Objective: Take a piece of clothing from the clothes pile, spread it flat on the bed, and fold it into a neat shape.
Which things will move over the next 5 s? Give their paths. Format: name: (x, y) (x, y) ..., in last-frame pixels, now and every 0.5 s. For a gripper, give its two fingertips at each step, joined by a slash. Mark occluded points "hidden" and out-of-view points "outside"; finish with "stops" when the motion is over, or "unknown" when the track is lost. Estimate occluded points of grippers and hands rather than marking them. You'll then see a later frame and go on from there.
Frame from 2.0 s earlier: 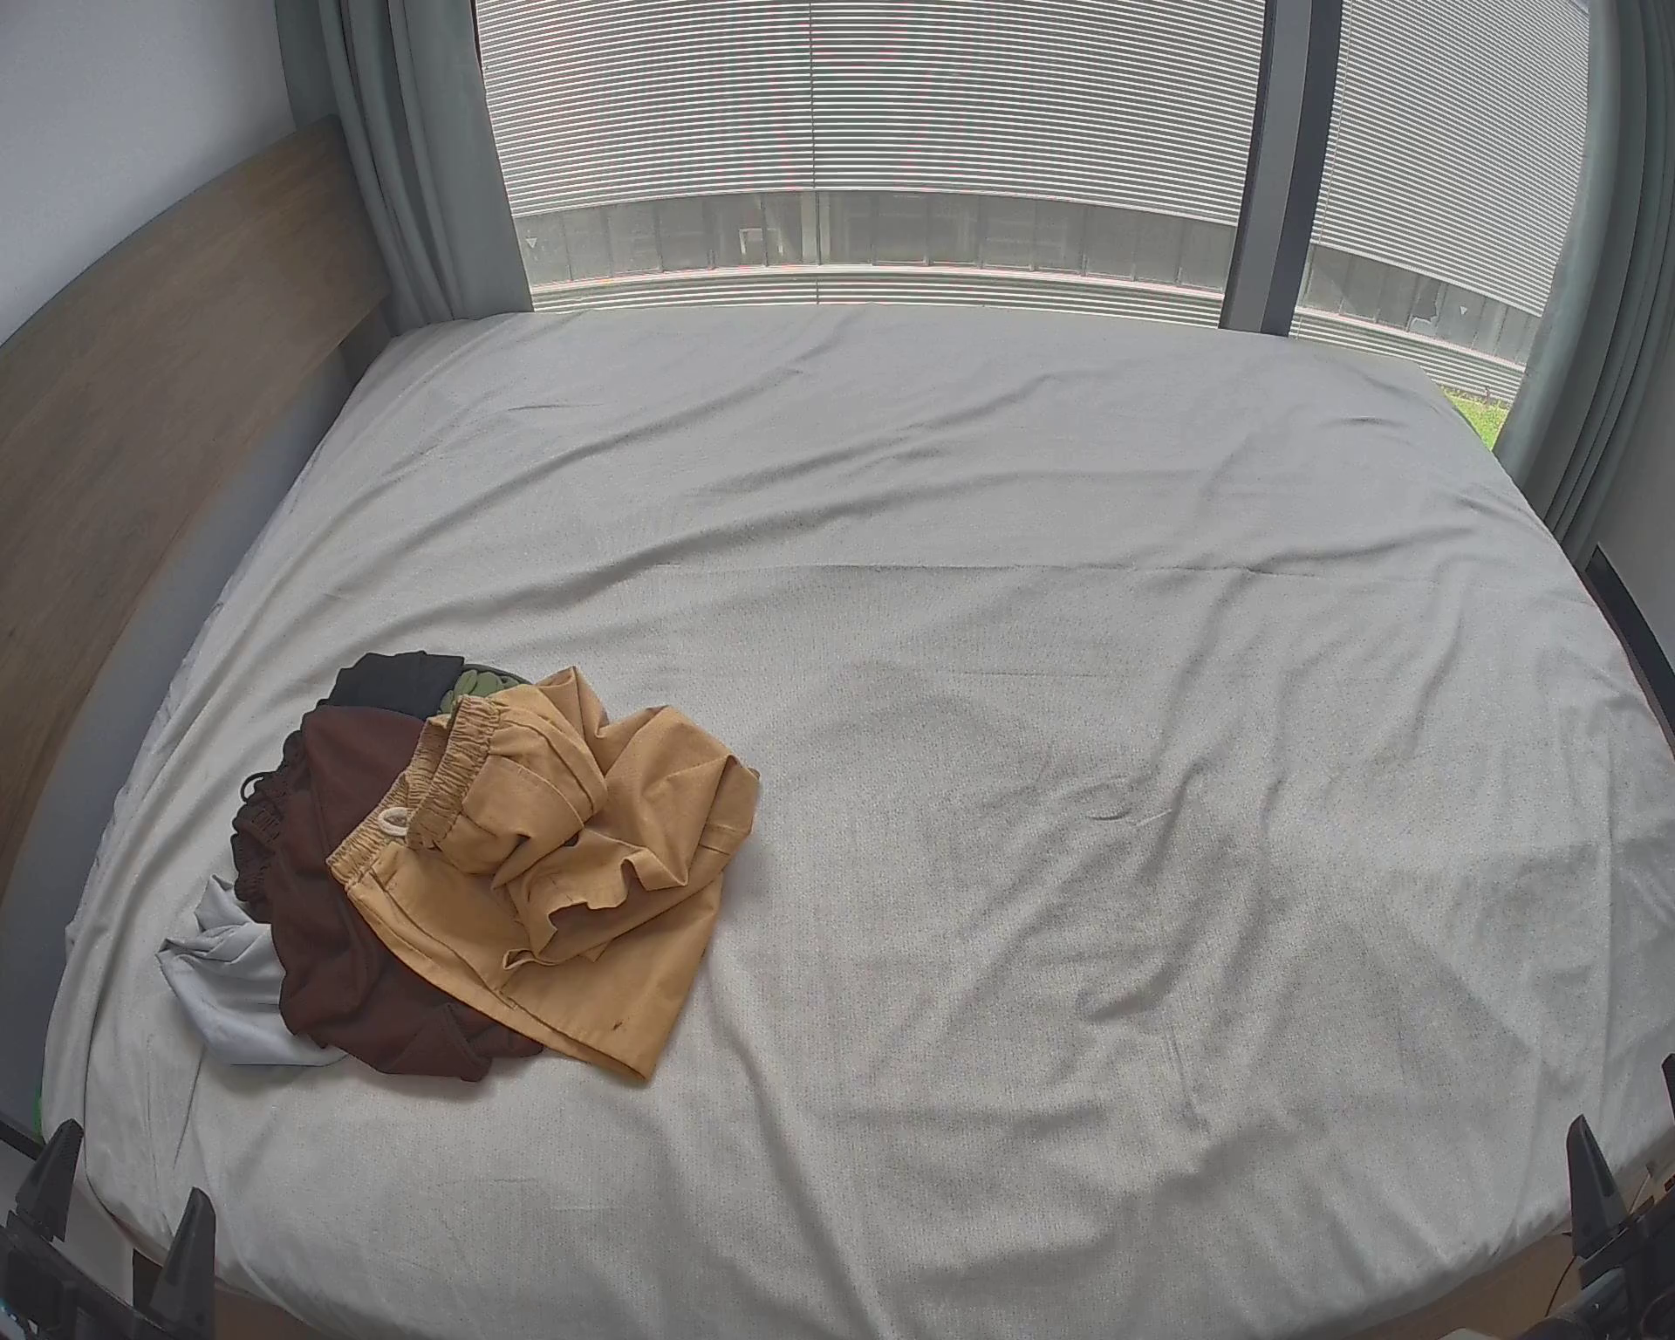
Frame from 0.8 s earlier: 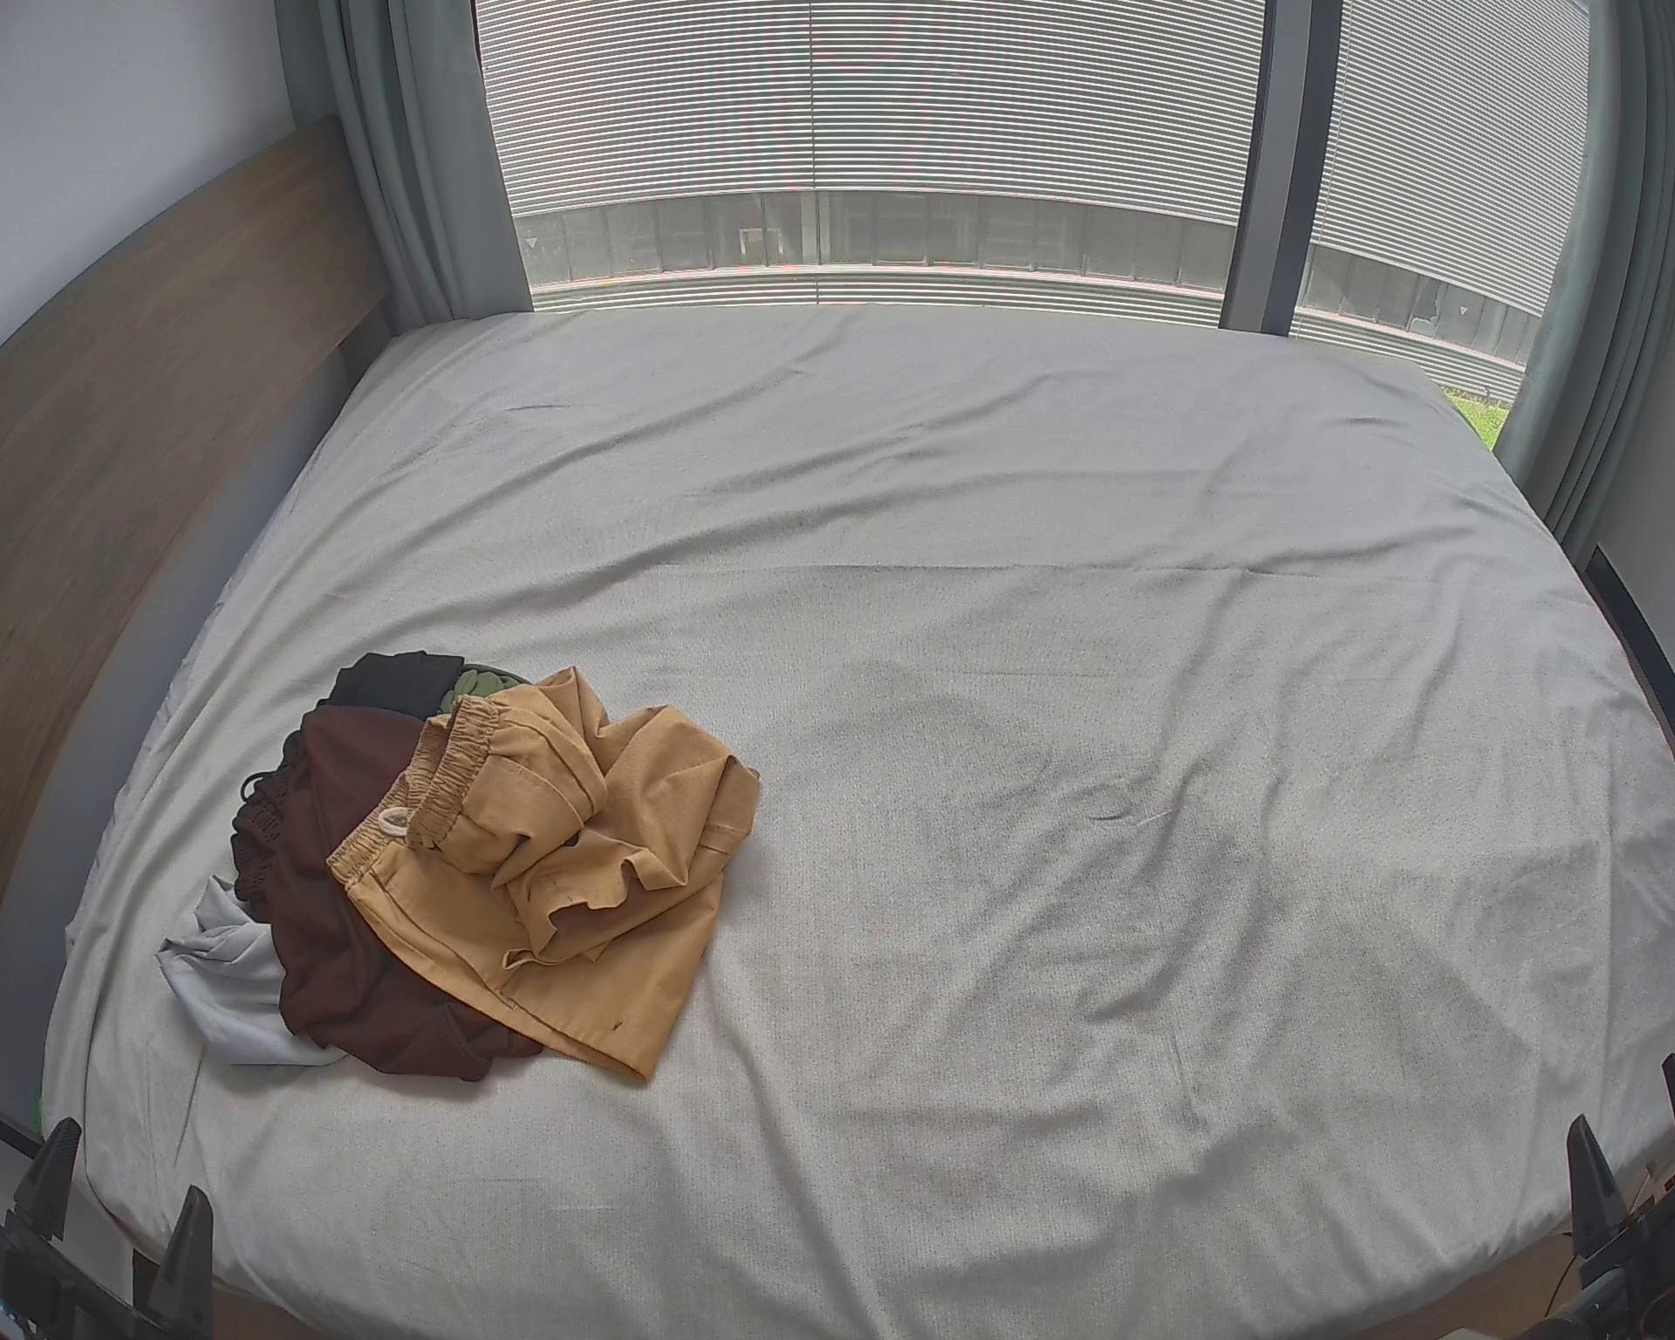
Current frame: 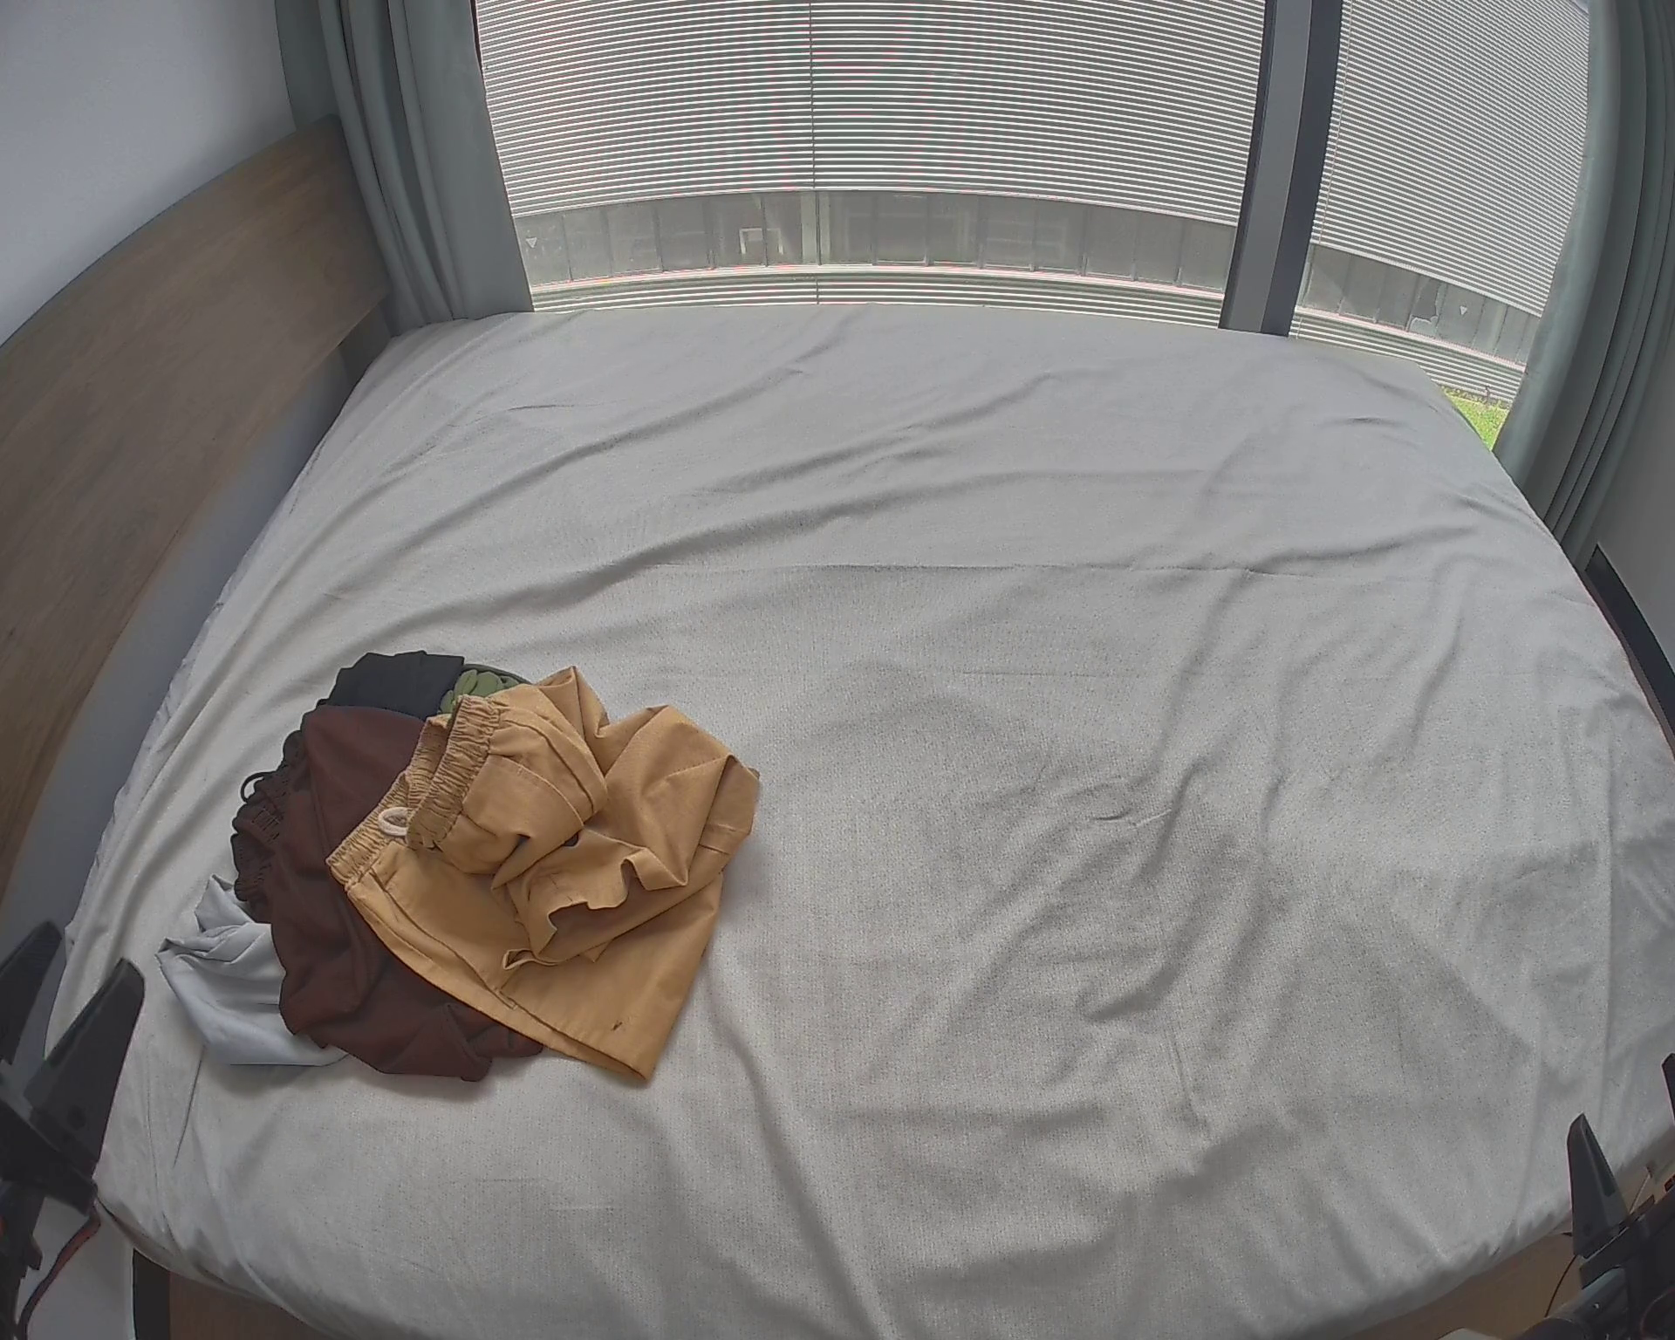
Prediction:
robot's left gripper: (49, 927)/(123, 972) (178, 838)/(264, 821) (236, 784)/(325, 755) (284, 752)/(376, 728) (331, 739)/(422, 722) (387, 740)/(470, 723) (436, 730)/(514, 709) (464, 716)/(541, 695) (432, 702)/(505, 678) (476, 721)/(544, 700) (510, 744)/(576, 727)

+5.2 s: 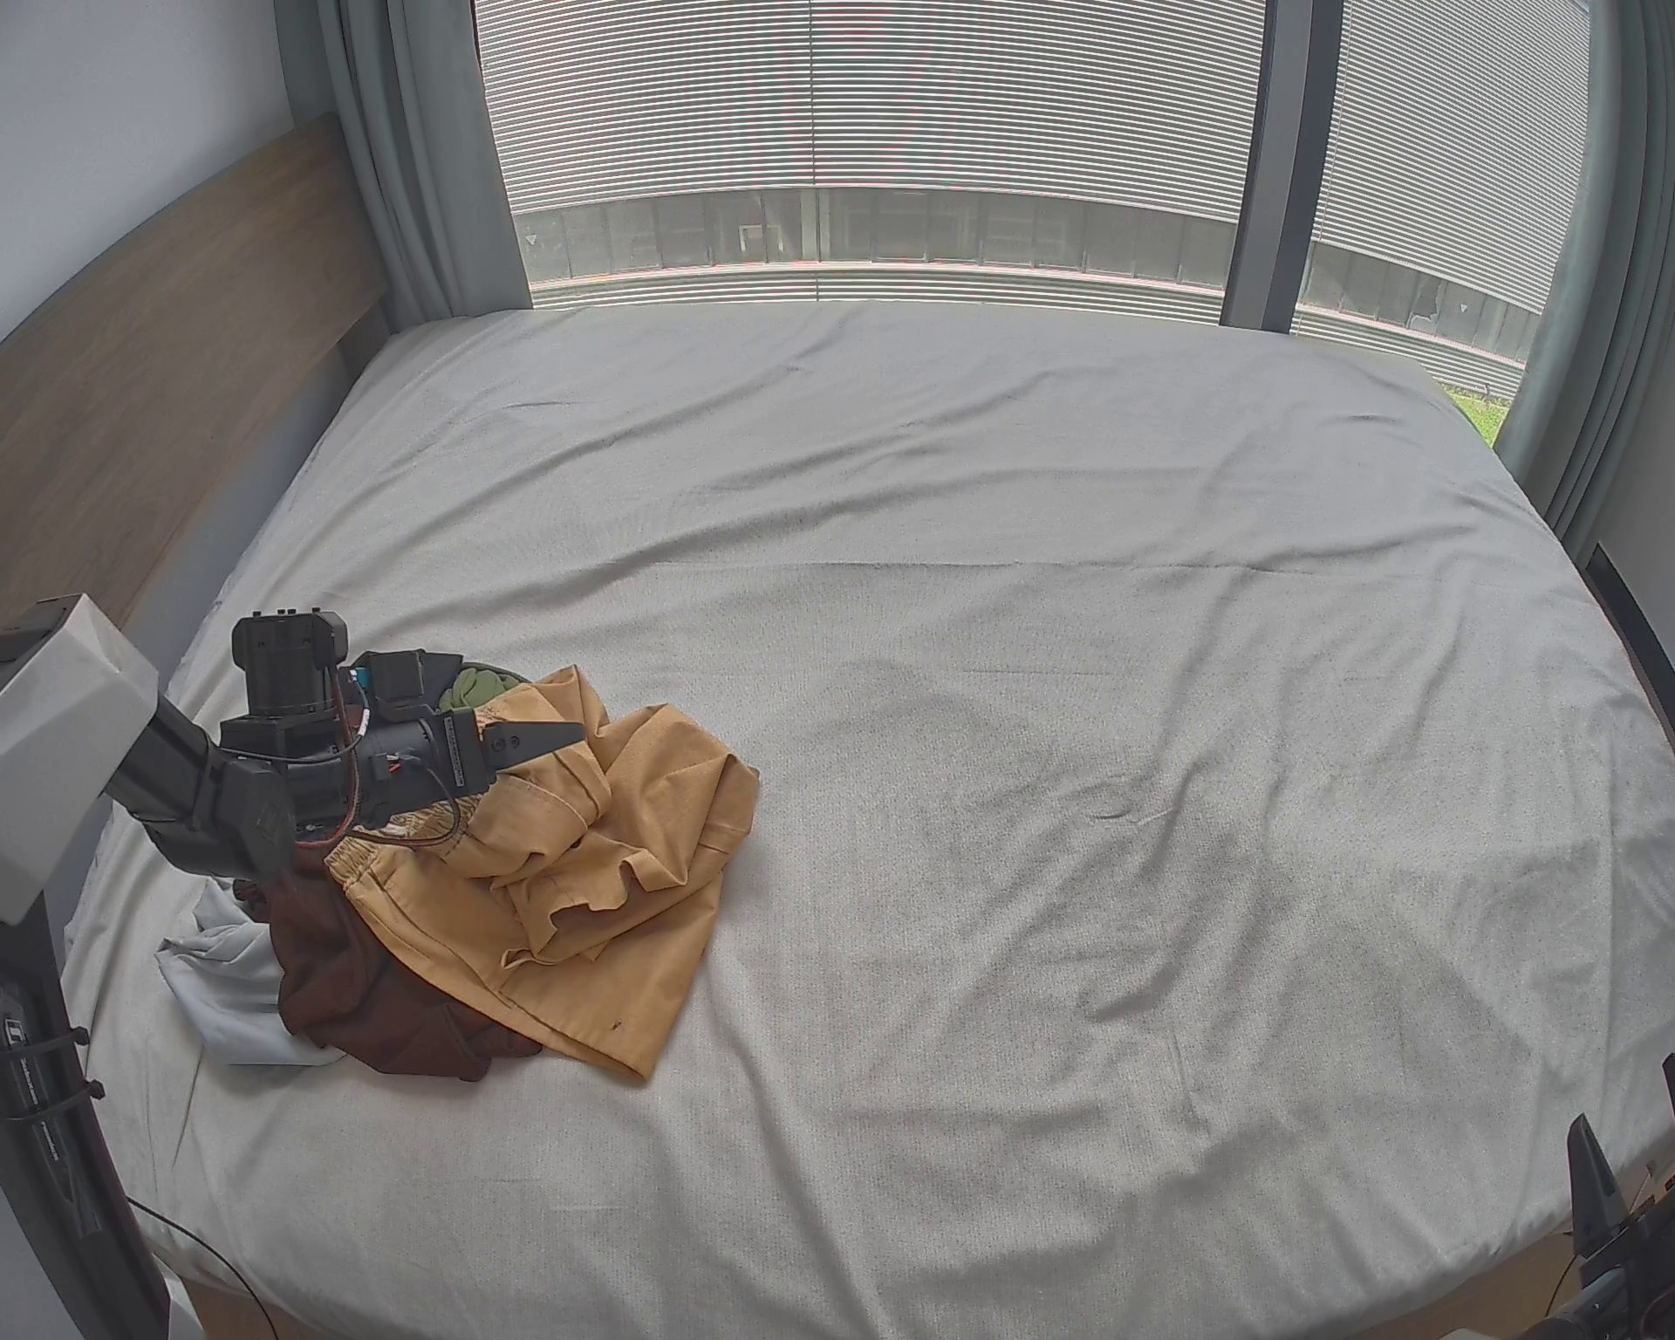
tan drawstring shorts: (555, 858) (560, 861) (560, 861) (562, 863) (563, 863) (564, 855) (577, 838) (612, 816) (693, 791) (807, 766) (919, 755)
robot's left gripper: (512, 745)/(576, 730) (545, 757)/(548, 756) (541, 767)/(556, 765) (517, 776)/(575, 774) (550, 803)/(553, 803) (549, 726)/(552, 724) (582, 640)/(584, 635) (588, 526)/(586, 517) (656, 456)/(652, 445) (763, 399)/(759, 387) (927, 327)/(923, 313)

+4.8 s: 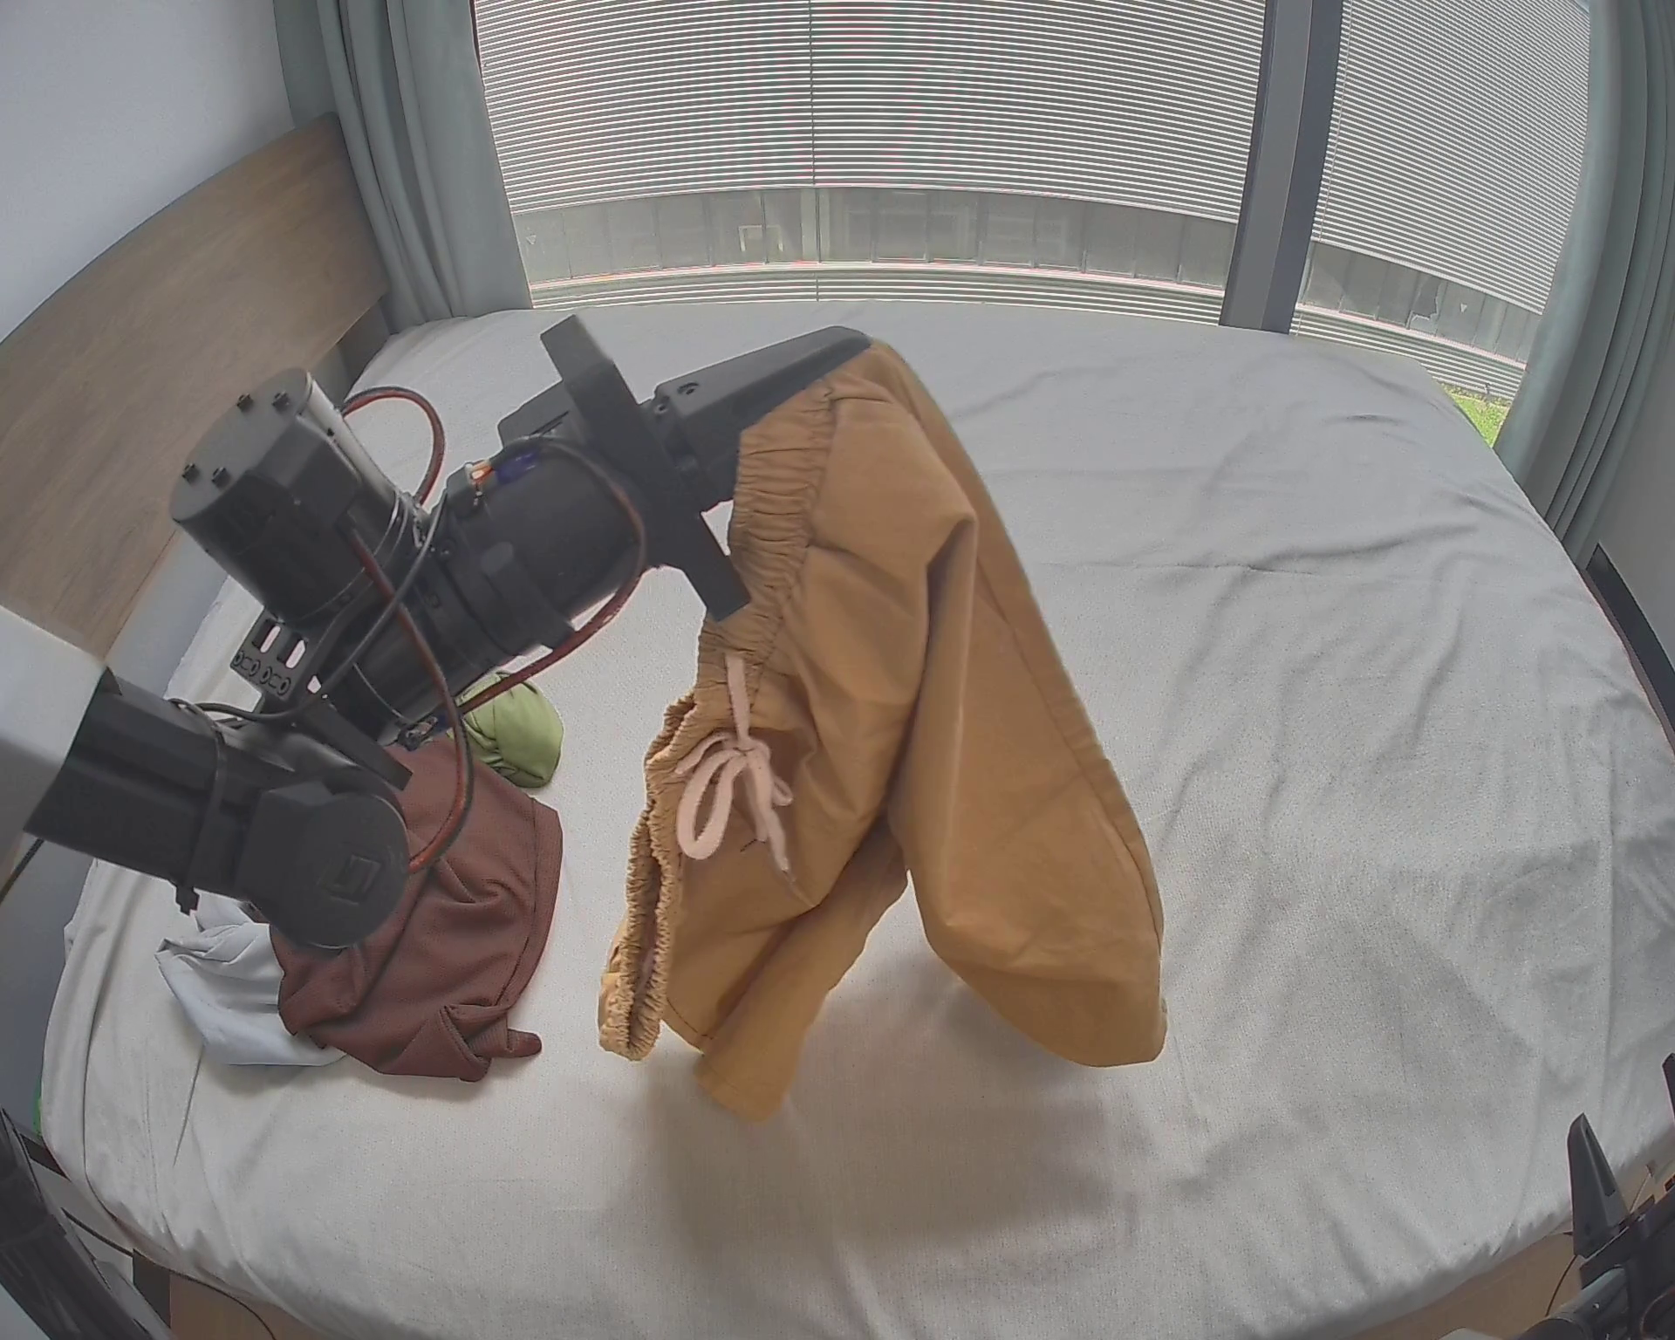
tan drawstring shorts: (879, 746) (978, 769) (1050, 780) (1084, 775) (960, 819) (945, 836) (911, 841) (879, 846) (868, 849) stops
robot's left gripper: (856, 348)/(851, 335) (1028, 323)/(1024, 309) (1140, 352)/(1137, 338) (1119, 330)/(1115, 317) (903, 467)/(901, 457) (844, 528)/(845, 520) (743, 564)/(744, 557) (663, 590)/(664, 584) (640, 613)/(642, 607) (640, 616)/(642, 611) (652, 620)/(653, 615)
robot's right gripper: (1585, 1111)/(1671, 1054) (1585, 1111)/(1671, 1054) (1586, 1111)/(1672, 1054) (1586, 1110)/(1672, 1054) (1586, 1111)/(1672, 1054) (1586, 1111)/(1672, 1054) (1585, 1111)/(1672, 1054) (1585, 1111)/(1671, 1054) (1585, 1111)/(1671, 1054) outside outside

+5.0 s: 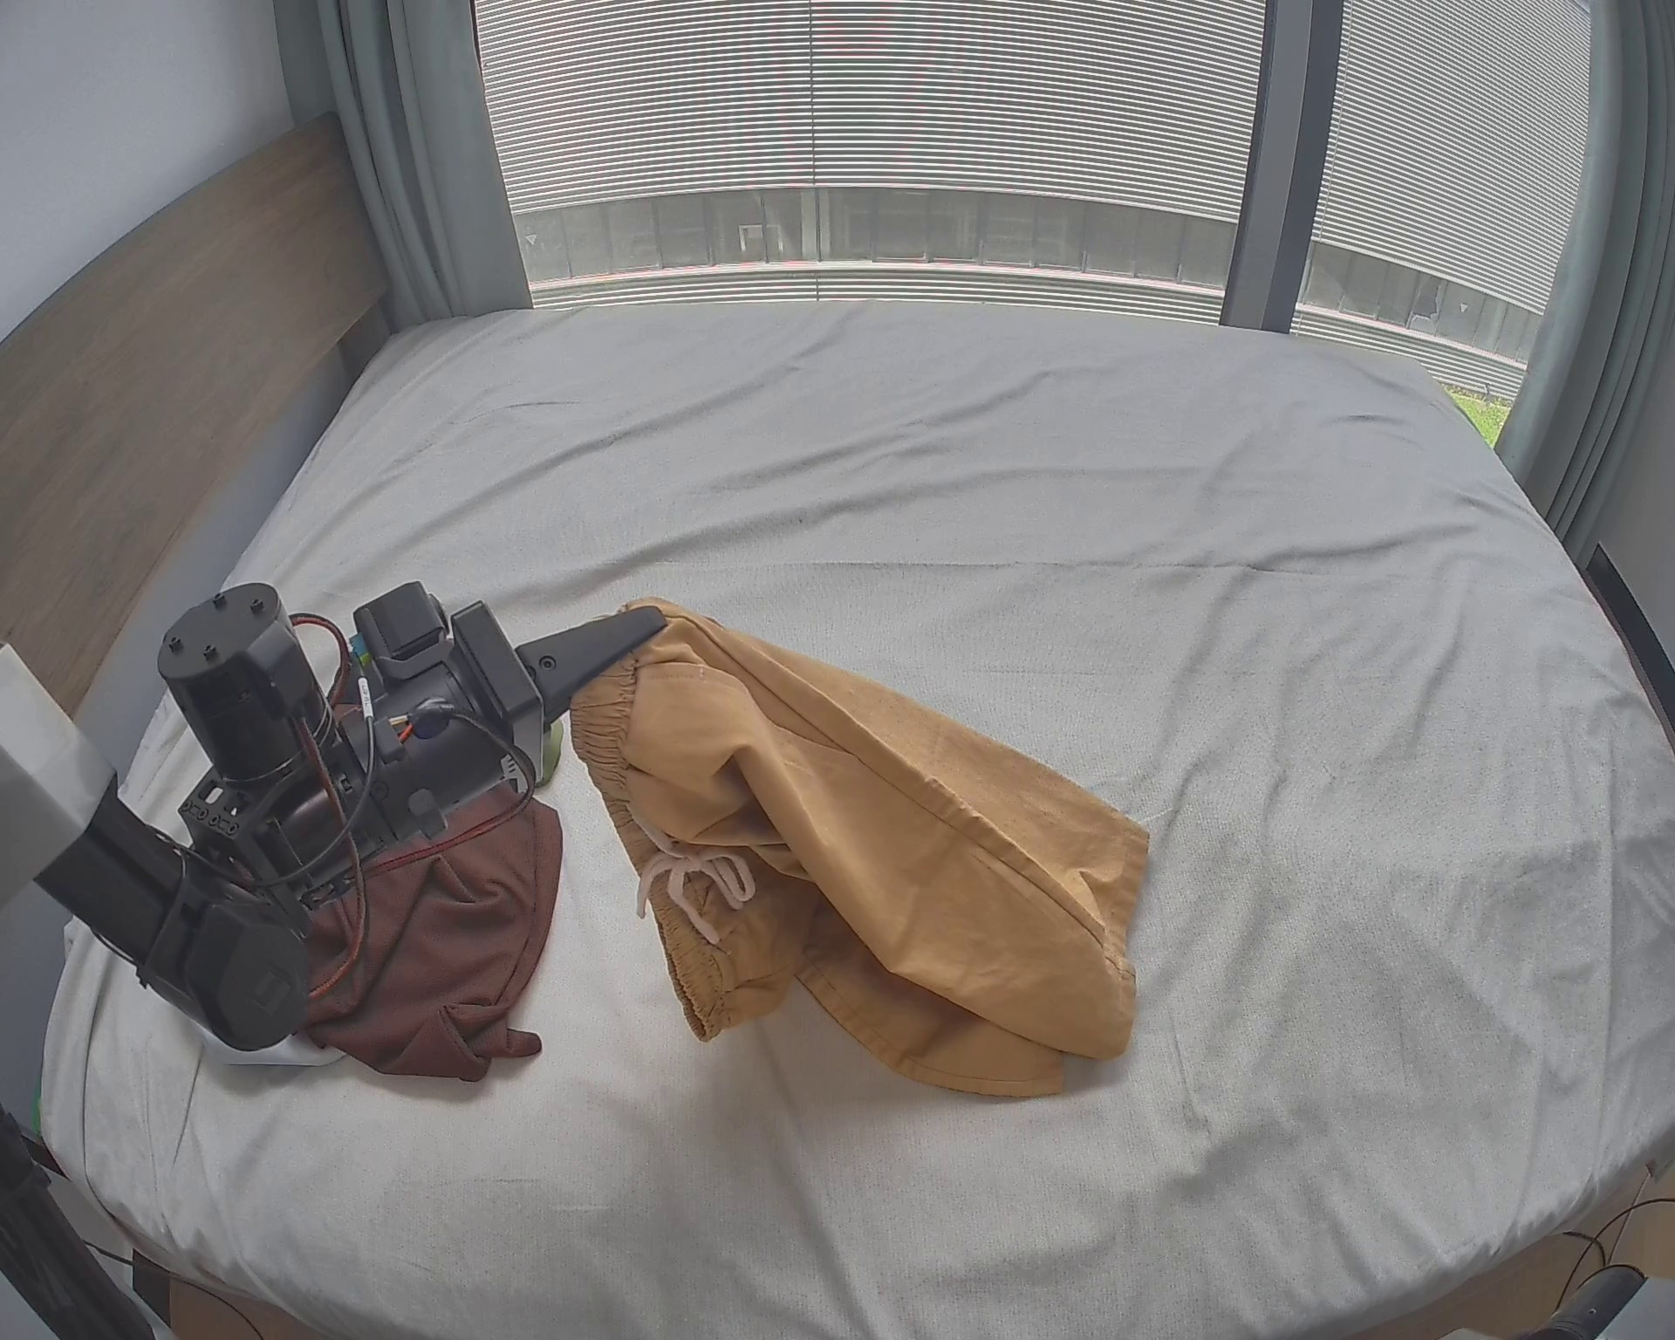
robot's right gripper: outside (1446, 580)/(1466, 617) (1247, 660)/(1301, 701) (1154, 804)/(1209, 854) (1099, 899)/(1154, 947) (1073, 935)/(1125, 984) (1063, 917)/(1110, 969) (1101, 861)/(1133, 923) (1104, 902)/(1142, 959) (1048, 939)/(1091, 989) (1067, 920)/(1109, 972)

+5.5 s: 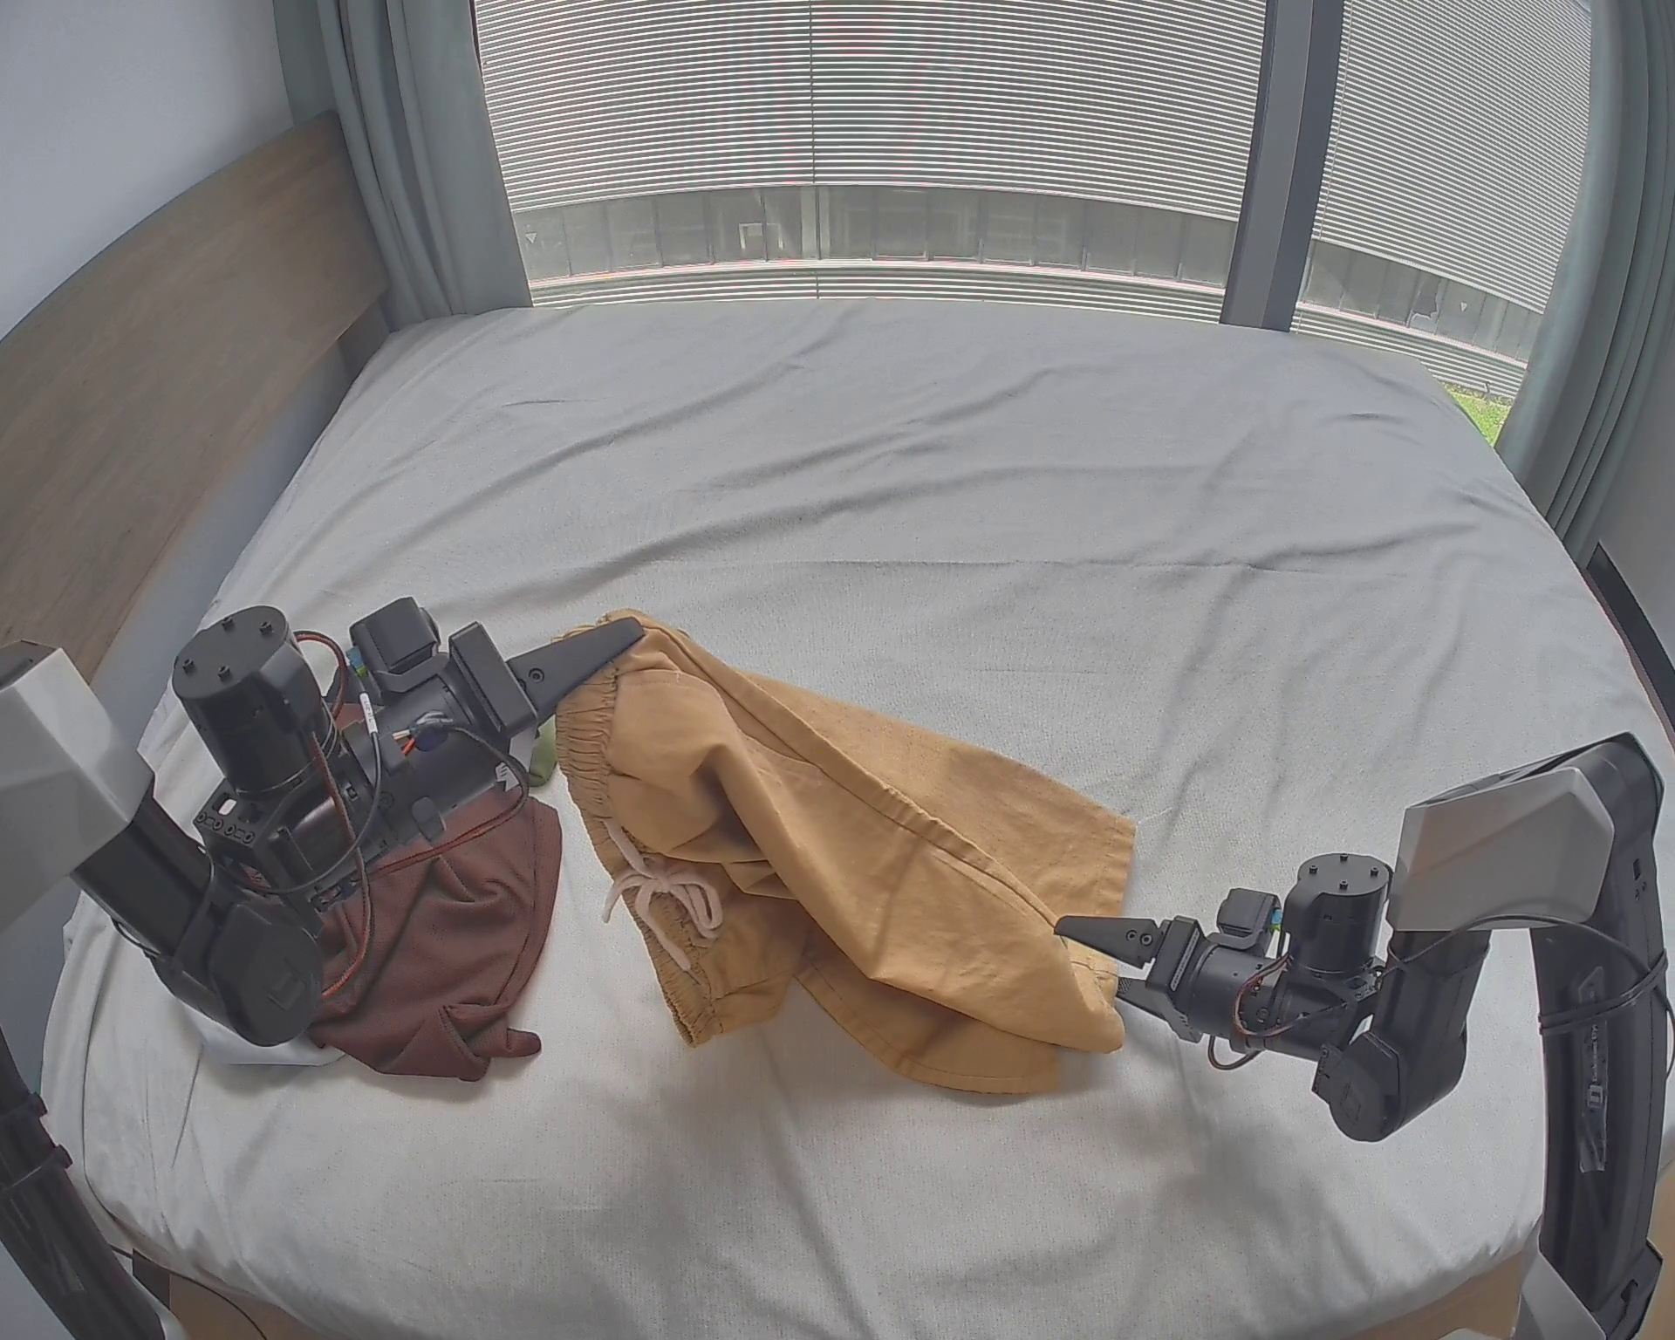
robot's left gripper: (629, 631)/(632, 626) (628, 645)/(630, 640) (631, 656)/(633, 652) (623, 667)/(625, 663) (622, 662)/(624, 658) (624, 660)/(626, 656) (627, 665)/(629, 661) (629, 666)/(631, 662) (627, 659)/(629, 655) (623, 652)/(625, 648) (600, 609)/(602, 605)
robot's right gripper: (1063, 920)/(1105, 972) (1103, 931)/(1106, 935) (1133, 901)/(1134, 904) (1134, 904)/(1136, 907) (1109, 918)/(1121, 936) (1054, 914)/(1091, 959) (1031, 897)/(1068, 940) (1030, 877)/(1066, 920) (1050, 894)/(1053, 897) (1082, 847)/(1083, 849) (1115, 770)/(1116, 773)

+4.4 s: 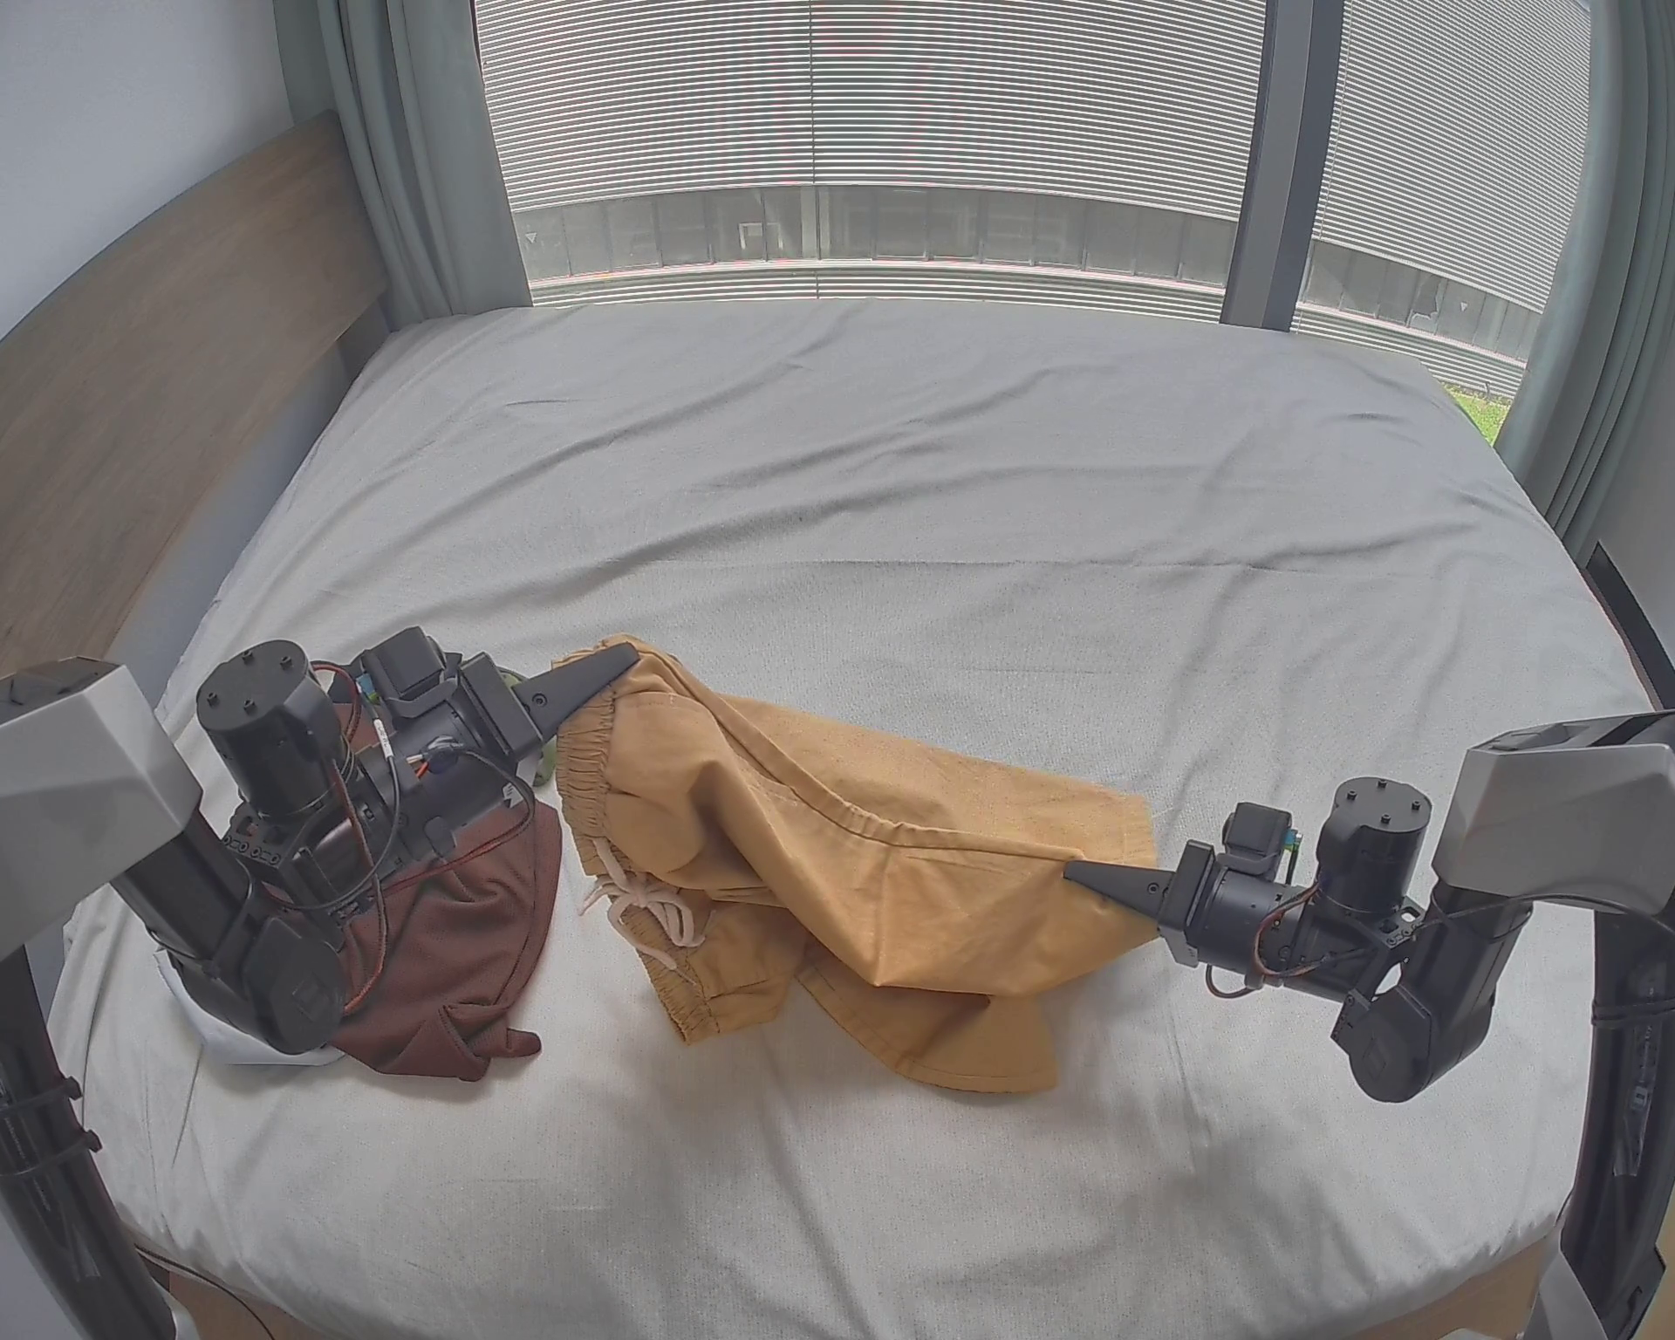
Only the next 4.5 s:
tan drawstring shorts: (845, 851) (848, 830) (854, 818) (860, 807) (866, 795) (872, 783) (876, 774) (872, 771) stops
robot's left gripper: (626, 656)/(628, 652) (607, 619)/(609, 615) (595, 604)/(597, 600) (584, 644)/(587, 643) (555, 629)/(559, 629) (526, 620)/(529, 619) (510, 614)/(513, 613) (505, 613)/(508, 612) (498, 610)/(501, 609) (486, 616)/(489, 616)
robot's right gripper: (1071, 865)/(1072, 867) (1110, 781)/(1111, 783) (1133, 734)/(1134, 736) (1169, 681)/(1170, 683) (1200, 648)/(1201, 650) (1230, 625)/(1230, 627) (1255, 606)/(1256, 608) (1277, 596)/(1277, 598) (1287, 593)/(1288, 596) (1230, 582)/(1231, 585)

